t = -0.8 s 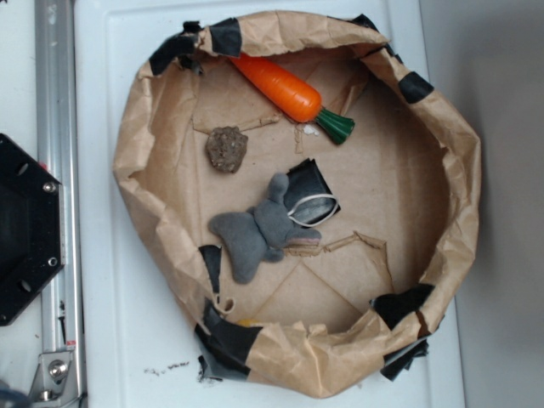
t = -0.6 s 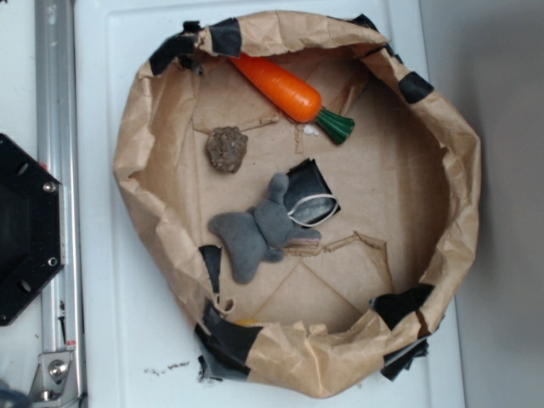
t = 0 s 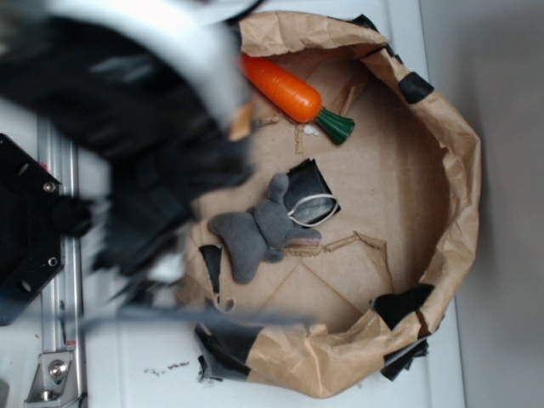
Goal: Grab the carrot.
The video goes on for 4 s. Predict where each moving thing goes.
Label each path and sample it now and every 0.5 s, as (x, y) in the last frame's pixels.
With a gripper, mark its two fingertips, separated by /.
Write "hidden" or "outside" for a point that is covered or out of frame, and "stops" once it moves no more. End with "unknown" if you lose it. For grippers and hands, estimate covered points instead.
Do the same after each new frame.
orange toy carrot: (291, 95) (291, 95) (291, 95) (291, 95) hidden (304, 129) (305, 126) (306, 134) (304, 181)
black robot gripper: (174, 140)/(153, 221) (264, 114)/(249, 184) (258, 108)/(234, 171) (271, 110)/(241, 165) (306, 89)/(276, 140) (321, 111)/(292, 144) (319, 113)/(296, 141) (317, 123)/(298, 149) (311, 161)/(298, 199)

